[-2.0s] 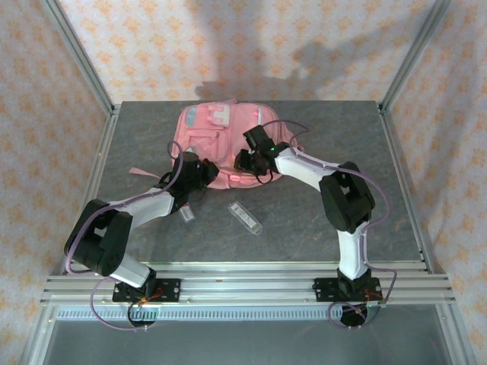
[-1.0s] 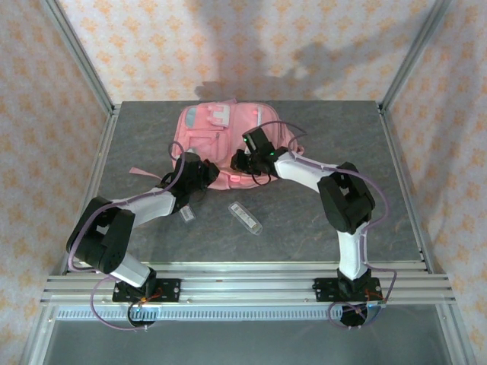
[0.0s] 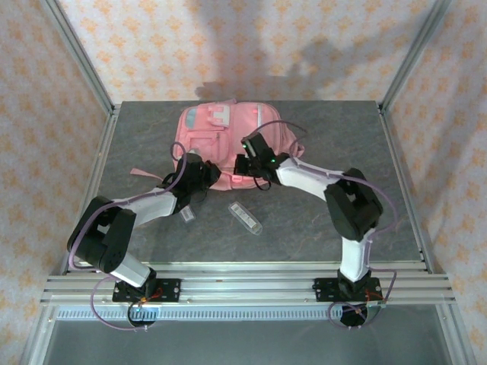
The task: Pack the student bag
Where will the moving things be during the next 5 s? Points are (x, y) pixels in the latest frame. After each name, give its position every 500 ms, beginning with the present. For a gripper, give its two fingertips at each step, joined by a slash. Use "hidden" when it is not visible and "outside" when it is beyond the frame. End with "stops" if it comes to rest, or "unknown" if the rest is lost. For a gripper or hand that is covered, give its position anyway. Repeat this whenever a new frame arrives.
robot's left gripper: (218, 170)/(218, 170) (219, 169)/(219, 169) (219, 169)/(219, 169) (219, 170)/(219, 170) (220, 169)/(220, 169) (220, 169)/(220, 169) (213, 173)/(213, 173) (196, 157)/(196, 157) (207, 170)/(218, 163) (215, 175)/(225, 168) (221, 169)/(221, 169)
robot's right gripper: (238, 165)/(238, 165) (258, 169)/(261, 170) (235, 159)/(245, 161) (239, 168)/(247, 170) (241, 165)/(241, 165) (245, 163)/(245, 163) (273, 167)/(273, 167) (253, 171)/(253, 171) (238, 171)/(238, 171) (242, 168)/(247, 168) (238, 165)/(247, 166)

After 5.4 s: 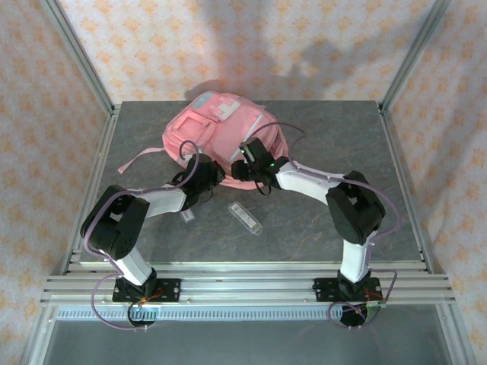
pink backpack: (227, 140) (226, 140) (226, 139) (221, 140) (219, 141) (217, 143) (225, 145) (238, 146) (246, 146) stops
robot's left gripper: (221, 169)/(221, 169) (221, 169)/(221, 169) (218, 169)/(218, 169) (208, 166)/(208, 166) (189, 164)/(189, 164) (187, 163)/(187, 163) (194, 163)/(194, 163) (198, 138)/(199, 137) (200, 165)/(213, 156) (224, 174)/(235, 167) (230, 165)/(230, 165)
robot's right gripper: (236, 170)/(245, 170) (240, 170)/(240, 170) (259, 169)/(259, 169) (253, 170)/(253, 170) (245, 173)/(245, 173) (270, 158)/(270, 158) (277, 168)/(277, 168) (264, 184)/(264, 184) (255, 183)/(255, 183) (254, 182)/(254, 182) (264, 177)/(264, 177)

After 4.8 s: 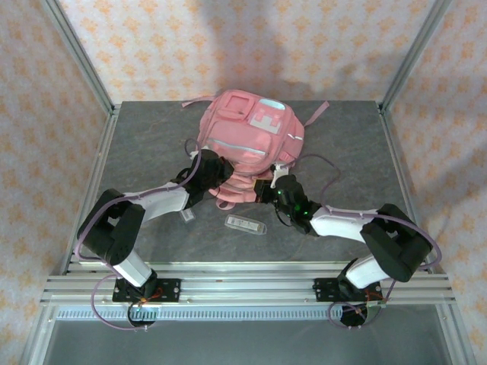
pink backpack: (247, 145) (247, 145) (246, 145) (245, 145) (245, 145) (244, 145) (245, 145) (245, 145) (248, 145) (234, 145) (226, 146)
robot's left gripper: (230, 166)/(230, 166) (229, 165)/(229, 165) (223, 165)/(223, 165) (221, 165)/(221, 165) (221, 165)/(221, 165) (221, 165)/(221, 165) (222, 165)/(222, 165) (222, 165)/(222, 165) (222, 163)/(222, 163) (201, 153)/(201, 153) (182, 154)/(193, 149)
robot's right gripper: (257, 180)/(257, 180) (276, 169)/(276, 169) (281, 149)/(284, 150) (262, 165)/(271, 166) (259, 171)/(261, 172) (265, 170)/(265, 170) (281, 153)/(281, 153) (288, 143)/(288, 143) (315, 148)/(315, 148) (275, 137)/(282, 139) (237, 146)/(244, 146)

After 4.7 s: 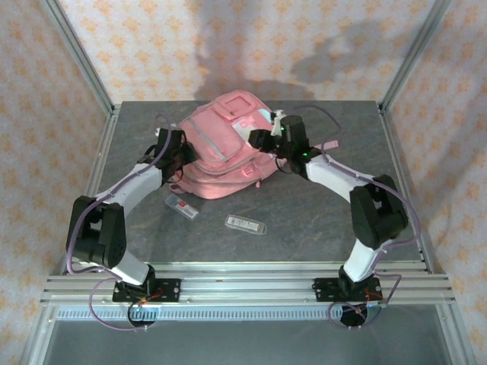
pink backpack: (227, 146) (225, 146) (217, 142) (218, 141) (219, 140) (220, 139) (222, 136) (224, 133) (223, 132) (222, 130) (221, 129)
robot's left gripper: (185, 152)/(190, 150) (202, 167)/(213, 162) (202, 172)/(219, 164) (202, 161)/(213, 156) (193, 151)/(193, 151) (201, 160)/(214, 154) (207, 153)/(213, 150) (205, 151)/(205, 151) (196, 172)/(197, 172) (181, 160)/(192, 154) (173, 155)/(187, 145)
robot's right gripper: (250, 136)/(257, 137) (234, 146)/(238, 146) (221, 148)/(224, 148) (222, 149)/(225, 149) (231, 155)/(234, 155) (233, 149)/(239, 150) (232, 146)/(238, 147) (243, 145)/(249, 147) (223, 130)/(231, 132) (230, 140)/(233, 141) (223, 118)/(232, 121)

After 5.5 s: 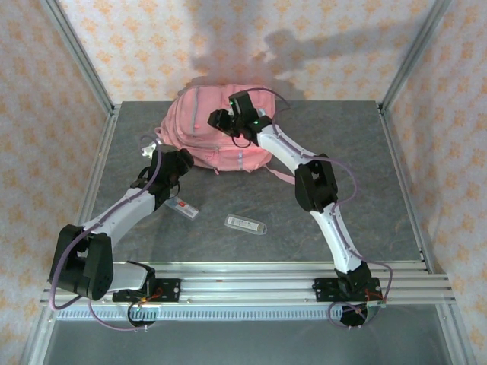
pink backpack: (219, 128) (219, 128) (223, 131) (234, 142) (233, 142) (233, 142) (236, 144) (239, 148) (249, 144) (256, 142) (256, 142)
robot's left gripper: (171, 165)/(185, 155) (173, 165)/(187, 154) (177, 166)/(191, 156) (197, 164)/(213, 157) (203, 160)/(217, 156) (210, 157)/(217, 155) (212, 153)/(212, 153) (201, 159)/(201, 159) (240, 159)/(240, 159) (253, 166)/(253, 166) (245, 168)/(245, 168)
robot's right gripper: (210, 122)/(219, 126) (214, 126)/(218, 128) (222, 134)/(222, 134) (233, 138)/(233, 138) (232, 138)/(232, 138) (232, 139)/(232, 139) (234, 139)/(234, 139) (236, 144)/(236, 144) (263, 128)/(264, 129) (264, 145)/(270, 151) (263, 151)/(263, 151)

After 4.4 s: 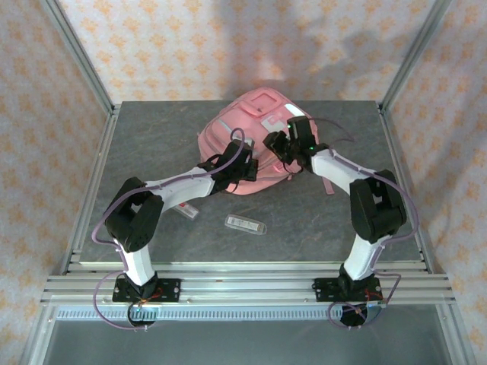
robot's left gripper: (253, 166)/(253, 166) (249, 167)/(249, 167) (226, 163)/(226, 163) (261, 169)/(261, 169) (269, 172)/(269, 172) (250, 169)/(250, 169) (229, 165)/(229, 165) (253, 172)/(253, 172) (253, 172)/(253, 172) (219, 162)/(223, 162) (225, 157)/(243, 159)
robot's right gripper: (266, 142)/(273, 149) (262, 150)/(262, 150) (262, 151)/(262, 151) (281, 136)/(283, 137) (280, 150)/(284, 154) (281, 152)/(281, 152) (285, 142)/(285, 142) (289, 141)/(294, 147) (278, 151)/(278, 151) (278, 151)/(278, 151) (277, 138)/(280, 142)

